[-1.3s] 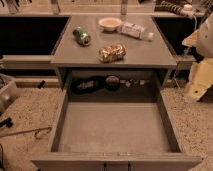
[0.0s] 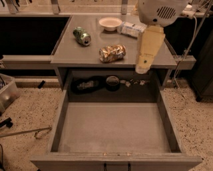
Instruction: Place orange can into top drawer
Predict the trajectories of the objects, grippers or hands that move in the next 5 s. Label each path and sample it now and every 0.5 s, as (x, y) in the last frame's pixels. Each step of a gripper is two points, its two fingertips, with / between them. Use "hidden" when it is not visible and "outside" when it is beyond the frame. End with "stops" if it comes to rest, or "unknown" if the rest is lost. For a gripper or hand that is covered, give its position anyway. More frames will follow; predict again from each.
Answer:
robot gripper: (141, 72)/(132, 14) (138, 72)/(132, 17) (135, 72)/(132, 20) (129, 72)/(126, 24) (122, 71)/(120, 27) (121, 69)/(120, 28) (118, 67)/(119, 30) (116, 70)/(118, 35) (113, 70)/(114, 39) (110, 66)/(110, 44) (110, 64)/(110, 48)

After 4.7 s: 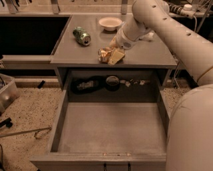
orange can: (111, 55) (113, 56) (121, 64) (128, 75) (133, 83) (125, 95) (119, 105) (116, 112) (112, 117) stops
robot gripper: (110, 64)/(110, 47) (112, 65)/(112, 48) (121, 75)/(121, 55) (128, 87)/(129, 65) (133, 95)/(134, 74) (125, 106)/(125, 86) (120, 116)/(120, 97) (116, 122)/(117, 103) (111, 127)/(113, 108) stops

